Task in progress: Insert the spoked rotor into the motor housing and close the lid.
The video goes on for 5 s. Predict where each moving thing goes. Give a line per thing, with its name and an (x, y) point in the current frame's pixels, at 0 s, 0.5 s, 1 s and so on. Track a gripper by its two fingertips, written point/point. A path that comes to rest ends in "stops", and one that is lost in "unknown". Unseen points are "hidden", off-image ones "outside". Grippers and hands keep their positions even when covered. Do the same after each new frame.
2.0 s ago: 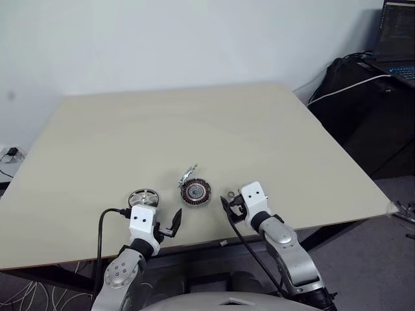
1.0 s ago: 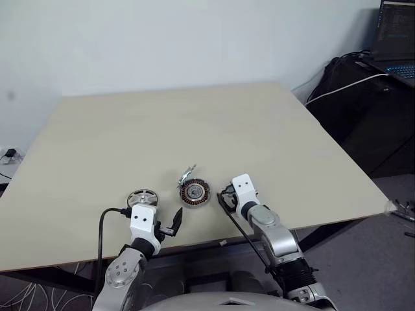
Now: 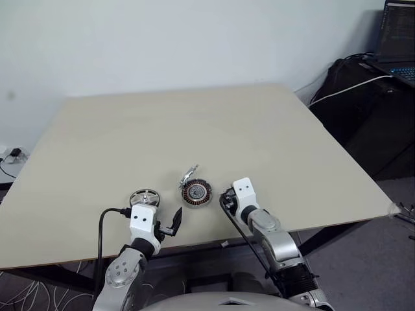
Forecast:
small dark ring washer: (231, 194) (219, 193) (203, 192) (193, 191) (192, 192) (191, 192) (191, 192) hidden hidden (193, 192) (193, 192)
left gripper: (145, 203)/(182, 207) (144, 203)/(182, 208) (143, 203)/(181, 208) (143, 203)/(180, 208) (143, 203)/(180, 207) (142, 202)/(180, 206) (142, 202)/(179, 207) (141, 203)/(178, 208) (141, 203)/(179, 207) (141, 203)/(178, 207) (141, 207)/(165, 206)
right gripper: (229, 196)/(233, 193) (217, 195)/(221, 192) (201, 193)/(205, 190) (191, 193)/(195, 189) (190, 193)/(194, 189) (185, 189)/(192, 185) (192, 192)/(196, 188) (180, 190)/(184, 186) (182, 188)/(186, 184) (189, 190)/(194, 186) (202, 190)/(207, 186)

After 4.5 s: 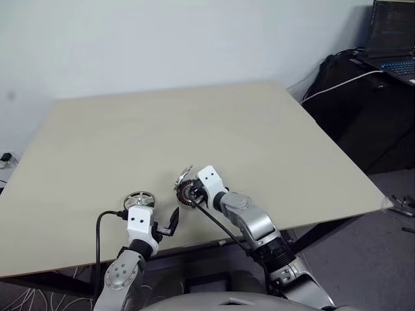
silver spoked rotor: (140, 202) (140, 202) (140, 202) (140, 202) (140, 202) (143, 201) (150, 192) (181, 164) (214, 181) (200, 190) (196, 190)
left gripper: (141, 203)/(178, 207) (141, 207)/(165, 206) (140, 210)/(151, 205) (142, 211)/(146, 203) (135, 208)/(137, 199) (135, 208)/(137, 202) (141, 200)/(141, 196) (170, 173)/(171, 169) (203, 188)/(205, 184) (190, 195)/(192, 191) (186, 193)/(188, 190)
right gripper: (189, 190)/(194, 186) (202, 190)/(207, 186) (215, 189)/(220, 186) (224, 189)/(229, 186) (226, 190)/(231, 187) (226, 189)/(231, 187) (226, 189)/(231, 187) (225, 191)/(230, 188) stops

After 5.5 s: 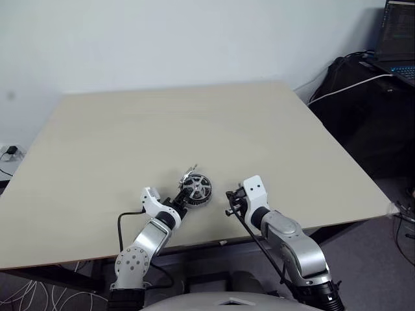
left gripper: (188, 191)/(190, 188) (189, 192)/(191, 189) (189, 193)/(192, 181) (189, 193)/(193, 179) (178, 202)/(183, 189) (161, 211)/(166, 199) (159, 213)/(164, 201) (160, 213)/(165, 201) (162, 212)/(167, 200) stops
right gripper: (226, 192)/(231, 190) (226, 192)/(231, 190) (225, 191)/(231, 189) (225, 190)/(230, 188) (217, 189)/(222, 187) (203, 189)/(207, 186) (192, 187)/(196, 184) (194, 190)/(198, 187) (204, 194)/(206, 190) (202, 191)/(202, 187) (204, 192)/(204, 187)

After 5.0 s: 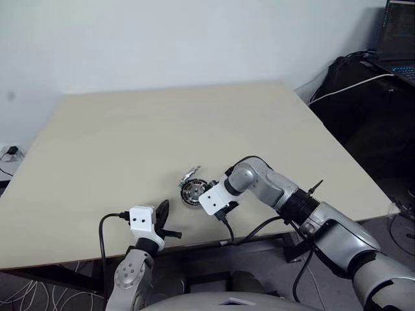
silver spoked rotor: (195, 192) (194, 192) (195, 192) (196, 190) (214, 192) (206, 195) (197, 196) (193, 196) stops
round motor housing: (195, 194) (194, 194) (195, 193) (196, 192) (214, 194) (206, 197) (197, 197) (193, 198) stops
gray hinged motor lid: (189, 176) (189, 176) (194, 174) (200, 172) hidden hidden hidden hidden (202, 182) stops
right gripper: (204, 192)/(204, 187) (201, 191)/(202, 186) (199, 191)/(200, 186) (197, 190)/(198, 185) (205, 189)/(208, 185) (196, 187)/(199, 183) (183, 191)/(185, 187) (174, 191)/(175, 188) (183, 175)/(183, 172) (193, 167)/(194, 164) (206, 173)/(209, 168)

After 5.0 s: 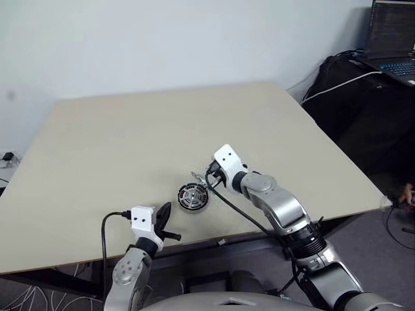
gray hinged motor lid: (202, 182) (200, 184) (195, 189) (193, 194) stops
right gripper: (206, 173)/(209, 168) (196, 181)/(199, 178) (188, 190)/(190, 187) (180, 194)/(184, 189) (176, 189)/(187, 179) (178, 183)/(184, 168) (180, 202)/(185, 181) (184, 206)/(188, 183) (188, 205)/(191, 183) stops

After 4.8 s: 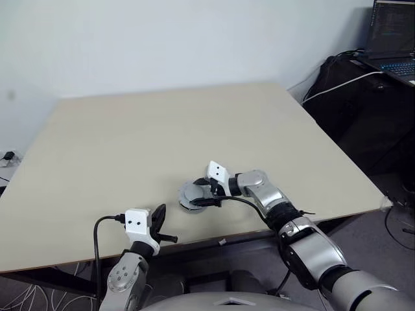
left gripper: (160, 216)/(165, 204) (160, 215)/(166, 203) (161, 214)/(166, 203) (161, 214)/(166, 203) (161, 214)/(166, 203) (162, 213)/(167, 202) (168, 209)/(172, 200) (176, 205)/(179, 198) (182, 201)/(184, 195) (184, 198)/(186, 192) (186, 197)/(188, 192)
right gripper: (189, 202)/(193, 183) (190, 203)/(194, 184) (190, 204)/(195, 185) (190, 204)/(195, 184) (190, 203)/(195, 184) (190, 203)/(196, 184) (190, 203)/(196, 184) (189, 203)/(196, 184) (189, 203)/(196, 184) (191, 203)/(199, 184) (197, 195)/(208, 176)

